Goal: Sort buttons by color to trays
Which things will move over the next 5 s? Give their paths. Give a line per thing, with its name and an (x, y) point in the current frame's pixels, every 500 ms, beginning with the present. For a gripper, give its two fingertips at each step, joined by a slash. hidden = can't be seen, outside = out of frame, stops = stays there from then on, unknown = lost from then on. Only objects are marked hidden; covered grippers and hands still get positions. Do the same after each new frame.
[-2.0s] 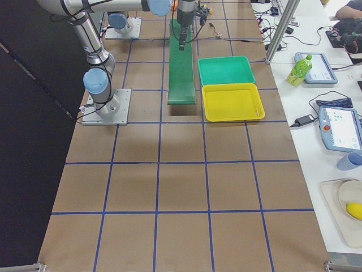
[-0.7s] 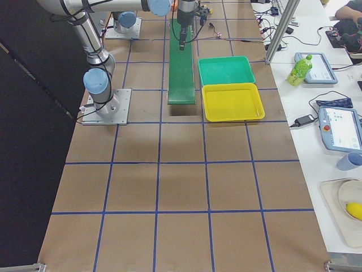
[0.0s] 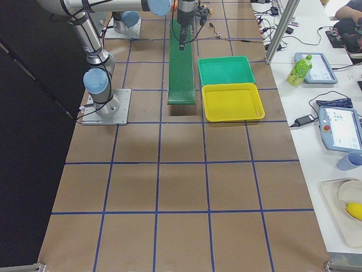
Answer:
robot's left gripper: (190, 12)/(186, 16) (192, 14)/(188, 17) (195, 11)/(190, 13) (191, 17)/(185, 19) (186, 25)/(180, 27) (189, 17)/(179, 20) outside/(177, 2) outside outside/(171, 1) (180, 5)/(171, 6) (177, 6)/(168, 6)

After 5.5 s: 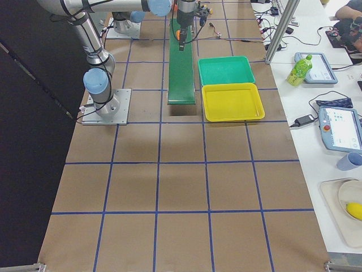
plain orange cylinder: (180, 36) (180, 37) (180, 39) (180, 41) (180, 43) (180, 45) (180, 47) (181, 48) (181, 50) (181, 52) (181, 53)
robot's left gripper: (177, 6)/(169, 7) (177, 5)/(172, 6) (187, 4)/(181, 5) (187, 13)/(181, 14) (186, 20)/(176, 21) (192, 8)/(181, 10) outside outside (187, 5)/(177, 6) (187, 7)/(177, 9) (185, 7)/(181, 8)
robot's right gripper: (183, 40)/(181, 50) (183, 40)/(181, 50) (184, 40)/(182, 51) (184, 41)/(182, 51) (184, 40)/(182, 51) (184, 41)/(182, 51) (183, 39)/(181, 50) (181, 38)/(178, 49) (177, 44)/(175, 54) stops

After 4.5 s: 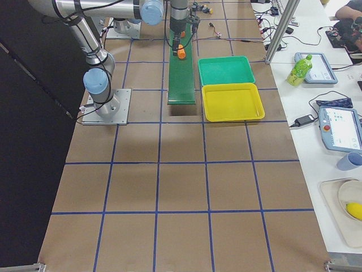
plain orange cylinder: (181, 52) (181, 53) (181, 55) (181, 57) (181, 59) (181, 60) (181, 62) (181, 63) (181, 65) (181, 67) (181, 68)
orange cylinder with white print: (182, 32) (182, 33) (182, 34) (182, 36) (182, 37) (182, 39) (182, 40) (182, 41) (182, 42) (182, 43) (182, 45)
robot's left gripper: (187, 7)/(177, 9) (185, 7)/(181, 8) (188, 3)/(183, 4) (188, 15)/(183, 15) (185, 21)/(177, 21) (191, 5)/(183, 9) outside/(185, 2) (197, 1)/(188, 3) (198, 4)/(189, 5) (198, 7)/(189, 7) (195, 7)/(191, 7)

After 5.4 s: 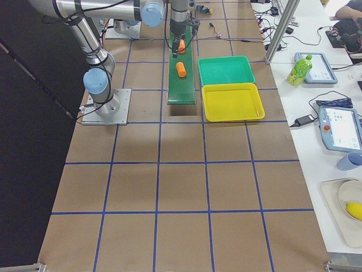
plain orange cylinder: (181, 70) (181, 71) (181, 73) (181, 75) (181, 77) (181, 79) (181, 81) (181, 83) (181, 85) (181, 86) (181, 88)
orange cylinder with white print: (182, 46) (182, 48) (182, 49) (182, 51) (181, 53) (181, 54) (181, 56) (181, 57) (182, 59) (182, 61) (182, 62)
green push button: hidden hidden (181, 36) (181, 37) (181, 39) (181, 41) (181, 42) (181, 44) (181, 46) (181, 47) (181, 49)
robot's left gripper: (193, 3)/(189, 3) (191, 2)/(188, 4) (185, 13)/(184, 16) (181, 22)/(181, 25) (192, 8)/(190, 14) outside/(200, 2) (209, 2)/(206, 7) (209, 8)/(205, 12) (208, 10)/(206, 13) (204, 6)/(203, 8) (189, 15)/(188, 17)

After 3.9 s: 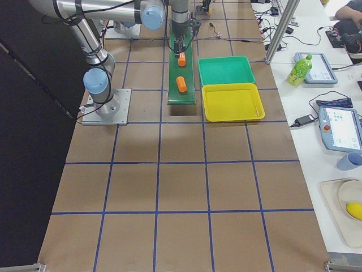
plain orange cylinder: (181, 84) (181, 86) (181, 88) (182, 90) (182, 92) (182, 95) (182, 97) (183, 102) (187, 117) (189, 124) (189, 124)
orange cylinder with white print: (182, 59) (182, 61) (182, 62) (182, 64) (182, 66) (182, 68) (182, 69) (182, 71) (182, 73) (182, 75) (182, 77)
green push button: (181, 45) (181, 47) (181, 49) (181, 50) (181, 52) (181, 53) (181, 55) (181, 56) (181, 58) (181, 60) (181, 62)
robot's left gripper: (208, 11)/(206, 13) (205, 6)/(203, 8) (190, 14)/(189, 16) (183, 22)/(184, 25) (188, 12)/(190, 18) outside/(201, 3) (202, 2)/(205, 7) (198, 7)/(200, 12) (200, 7)/(201, 9) (197, 5)/(198, 8) (185, 18)/(184, 20)
robot's right gripper: (181, 47)/(177, 58) (183, 48)/(179, 58) (183, 48)/(179, 58) (184, 48)/(178, 58) (186, 49)/(179, 59) (186, 48)/(180, 58) (187, 45)/(179, 55) (186, 42)/(175, 50) (186, 46)/(172, 52) (183, 48)/(170, 53) (184, 52)/(171, 57)

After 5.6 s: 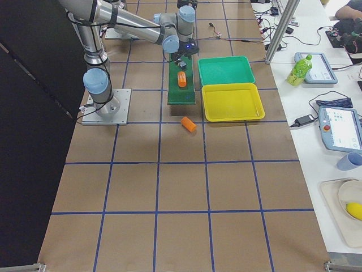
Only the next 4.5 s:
orange cylinder with white print: (182, 79) (182, 81) (182, 83) (182, 85) (182, 88) (182, 90) (182, 92) (182, 94) (182, 96) (182, 98)
green push button: (182, 64) (182, 66) (184, 66) (187, 67) (197, 71) (206, 76) (213, 79) stops
robot's left gripper: (181, 25)/(180, 28) (187, 4)/(187, 11) outside outside outside outside outside outside outside outside
robot's right gripper: (188, 59)/(176, 64) (188, 63)/(176, 67) (187, 68)/(177, 71) (190, 67)/(184, 69) (209, 63)/(204, 66) (217, 69)/(213, 72) (220, 61)/(211, 69) (205, 53)/(199, 63) (188, 55)/(185, 65) (184, 58)/(182, 69)

